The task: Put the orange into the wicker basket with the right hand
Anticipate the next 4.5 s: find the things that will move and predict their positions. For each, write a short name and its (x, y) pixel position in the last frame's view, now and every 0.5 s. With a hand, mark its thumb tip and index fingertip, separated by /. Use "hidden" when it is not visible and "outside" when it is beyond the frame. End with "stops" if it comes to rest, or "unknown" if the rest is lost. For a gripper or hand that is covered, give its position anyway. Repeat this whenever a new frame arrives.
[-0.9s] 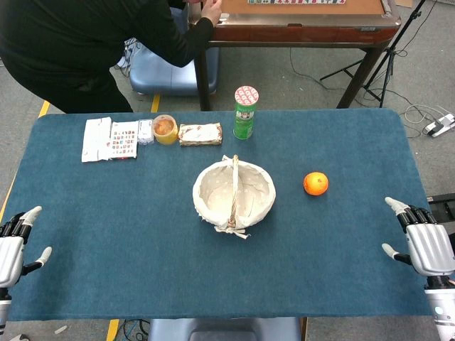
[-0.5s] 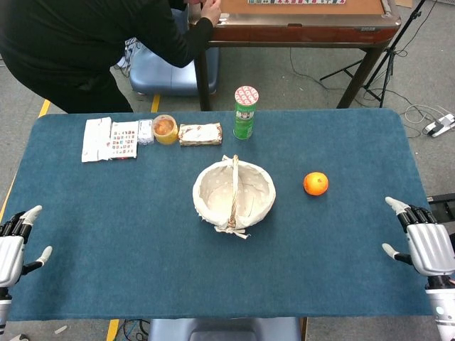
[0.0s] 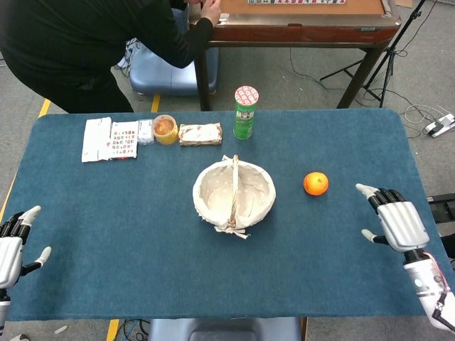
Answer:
orange: (316, 183) (316, 183) (316, 183) (316, 183) (307, 181) (276, 179) (256, 184) (250, 194) (228, 191) (223, 206)
left robot hand: (49, 248)/(39, 207) (45, 250)/(33, 210) (41, 251)/(29, 211) (39, 252)/(25, 211) (39, 251)/(25, 211) (37, 252)/(23, 211) stops
right robot hand: (363, 231)/(357, 185) (331, 209)/(318, 167) (321, 201)/(310, 162) (314, 197)/(306, 168) (302, 194)/(295, 170) (274, 194)/(264, 167) (255, 199)/(244, 170) (255, 205)/(241, 172) (273, 202)/(257, 163) (319, 198)/(305, 153)

